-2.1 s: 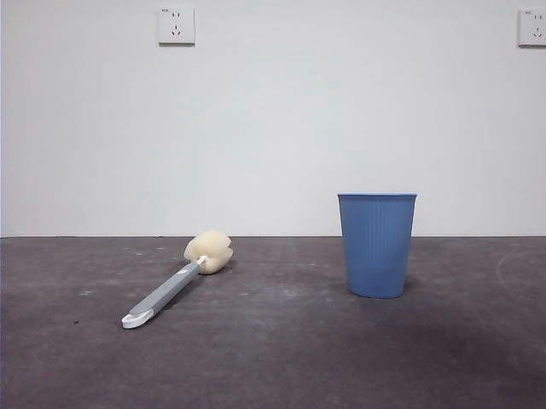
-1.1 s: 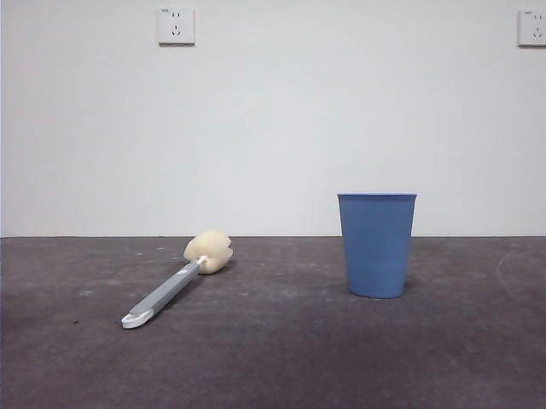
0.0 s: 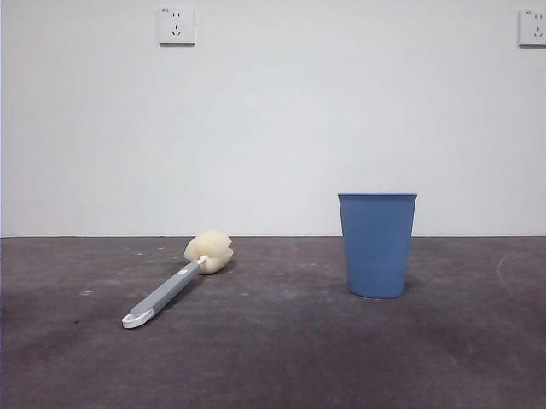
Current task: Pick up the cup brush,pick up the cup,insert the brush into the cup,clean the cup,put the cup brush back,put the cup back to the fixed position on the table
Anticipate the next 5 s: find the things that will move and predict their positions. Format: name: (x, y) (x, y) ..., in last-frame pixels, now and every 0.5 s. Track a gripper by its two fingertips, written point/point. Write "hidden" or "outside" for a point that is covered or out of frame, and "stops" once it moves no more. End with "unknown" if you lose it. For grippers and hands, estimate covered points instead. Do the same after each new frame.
cup brush with sponge head and grey handle: (181, 277) (181, 277) (181, 277) (181, 277) (190, 239) (172, 141) (131, 62) (118, 66) (116, 68) (123, 80) (146, 118)
blue ribbed plastic cup: (377, 245) (377, 245) (377, 245) (377, 245) (377, 245) (377, 245) (377, 245) (377, 245) (378, 244) (386, 229) (412, 194)
left gripper: outside (46, 189)/(126, 164) (102, 264)/(185, 268) (128, 298)/(178, 307) (142, 262)/(167, 270) (109, 160)/(130, 166) (53, 77)/(73, 82) (34, 79)/(51, 83) (31, 81)/(48, 85) (22, 92)/(38, 96) (0, 122)/(12, 125)
right gripper: outside outside outside outside outside (449, 90)/(507, 119) (362, 211)/(440, 232) (342, 248)/(415, 259) (341, 251)/(404, 259) (353, 237)/(400, 238) (393, 226)/(421, 205)

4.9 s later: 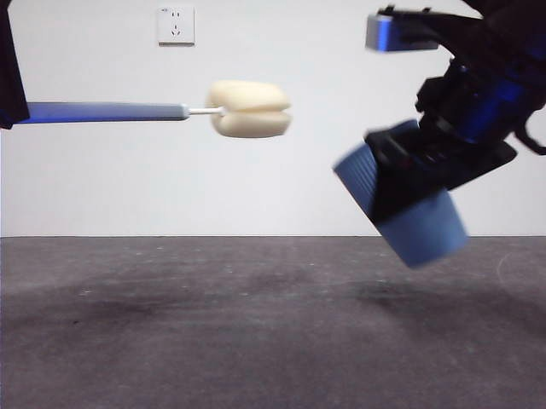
cup brush with sponge head and grey handle: (141, 112) (159, 134) (213, 167) (215, 191) (212, 189) (238, 208) (162, 161) (151, 130) (187, 161) (190, 232) (179, 264)
blue ribbed plastic cup: (403, 194) (436, 193) (421, 189) (400, 202) (392, 207) (390, 207) (395, 192) (410, 100) (435, 15) (454, 9) (456, 13)
left gripper: (0, 122)/(12, 125) outside (12, 170)/(25, 175) (36, 185)/(45, 191) (43, 178)/(51, 185) (97, 209)/(106, 216) outside outside (139, 179)/(159, 187) (152, 255)/(171, 263) (142, 286)/(161, 292)
right gripper: (376, 221)/(411, 203) (435, 240)/(446, 209) (433, 241)/(431, 208) (420, 257)/(403, 225) (416, 264)/(392, 232) (413, 265)/(390, 232) (401, 243)/(404, 214) (386, 118)/(430, 111) (387, 6)/(459, 16) (403, 0)/(476, 10) (405, 0)/(479, 14)

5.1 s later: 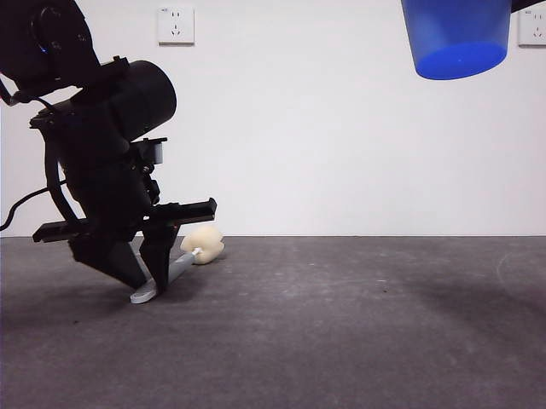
blue ribbed plastic cup: (456, 13) (419, 12) (397, 125) (377, 214) (374, 238) (376, 244) stops
left gripper: (142, 286)/(162, 292) (115, 275)/(184, 272) (130, 160)/(193, 132) (76, 70)/(131, 20) (57, 59)/(114, 9) (48, 64)/(107, 16) (46, 65)/(106, 17) (62, 51)/(86, 34) (63, 43)/(71, 38) (56, 37)/(64, 32) outside
right gripper: (405, 0)/(479, 14) (372, 3)/(443, 18) (357, 134)/(421, 144) (344, 219)/(399, 227) (341, 243)/(394, 248) (341, 249)/(408, 252) (374, 183)/(456, 201) (479, 116)/(508, 131) (512, 116)/(520, 124) stops

